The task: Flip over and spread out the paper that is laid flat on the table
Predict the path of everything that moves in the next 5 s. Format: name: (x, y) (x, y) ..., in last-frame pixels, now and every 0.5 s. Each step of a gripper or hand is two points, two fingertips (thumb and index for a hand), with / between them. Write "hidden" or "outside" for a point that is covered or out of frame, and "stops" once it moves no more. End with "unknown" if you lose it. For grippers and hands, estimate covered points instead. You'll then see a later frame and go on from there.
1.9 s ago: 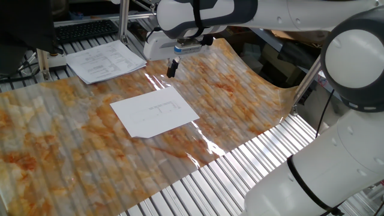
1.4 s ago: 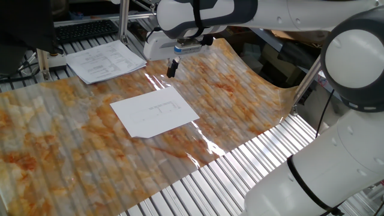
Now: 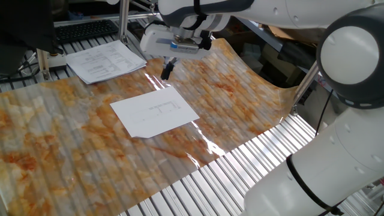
white printed paper sheet: (154, 112) (154, 112) (154, 112) (155, 113) (155, 114) (145, 112) (135, 111) stops
human hand: outside outside (101, 127)/(115, 135) (106, 118)/(121, 124) (112, 109)/(127, 114) (113, 110)/(126, 116) (111, 115)/(123, 121) stops
gripper: (164, 79)/(164, 79) (155, 82)/(155, 82) (151, 82)/(151, 82) (151, 82)/(151, 82) (151, 82)/(151, 82) (151, 82)/(151, 82) (151, 82)/(151, 82) (151, 83)/(151, 83) (152, 83)/(152, 83) (154, 88)/(154, 88) (155, 92)/(155, 92)

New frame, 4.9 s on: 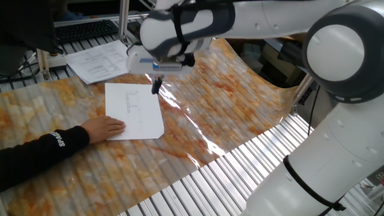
white printed paper sheet: (133, 111) (133, 111) (131, 111) (128, 110) (125, 109) (125, 109) (126, 109) (126, 111) (124, 113) stops
human hand: (110, 117)/(124, 122) (110, 117)/(124, 122) (108, 117)/(121, 120) (104, 117)/(117, 120) (101, 117)/(116, 121) (102, 117)/(117, 121) (101, 117)/(117, 120) (100, 115)/(118, 119) (106, 120)/(119, 125) outside outside
gripper: (155, 91)/(155, 91) (157, 99)/(157, 99) (158, 106)/(158, 106) (159, 112)/(159, 112) (160, 114)/(160, 114) (161, 114)/(161, 114) (161, 114)/(161, 114) (162, 113)/(162, 113) stops

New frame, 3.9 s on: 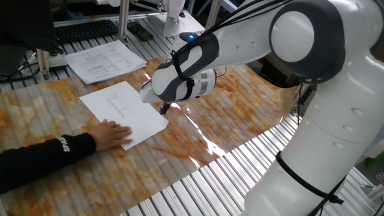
gripper: (162, 113)/(162, 113) (163, 113)/(163, 113) (164, 111)/(164, 111) (165, 112)/(165, 112) (165, 112)/(165, 112) (165, 112)/(165, 112) (165, 112)/(165, 112) (175, 112)/(156, 116) (177, 116)/(159, 120) stops

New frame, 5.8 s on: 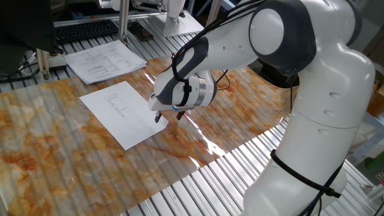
gripper: (177, 119)/(158, 122) (177, 120)/(158, 121) (177, 121)/(157, 122) (177, 122)/(158, 123) (177, 122)/(157, 124) (177, 122)/(157, 124) (177, 122)/(157, 124) (173, 123)/(162, 123) (167, 121)/(167, 121) (167, 117)/(167, 117) (168, 111)/(168, 111)

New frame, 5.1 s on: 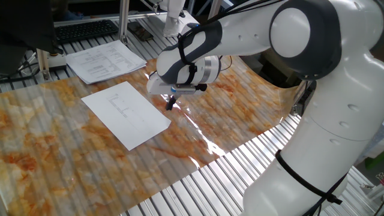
gripper: (168, 109)/(168, 109) (168, 111)/(168, 111) (169, 114)/(169, 114) (169, 114)/(169, 114) (169, 114)/(169, 114) (178, 113)/(158, 117) (178, 119)/(159, 122) (178, 123)/(158, 126) stops

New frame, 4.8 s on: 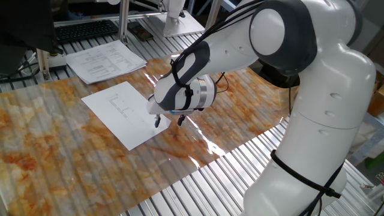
white printed paper sheet: (127, 114) (127, 114) (127, 114) (127, 114) (126, 114) (125, 113) (125, 113) (129, 113) (134, 111) (141, 109) (145, 108)
gripper: (178, 124)/(158, 126) (177, 124)/(158, 126) (178, 124)/(158, 126) (178, 124)/(158, 126) (178, 124)/(158, 126) (174, 124)/(161, 125) (167, 120)/(167, 120) (168, 112)/(168, 112) (169, 106)/(169, 106) (173, 97)/(173, 97) (177, 88)/(177, 88)

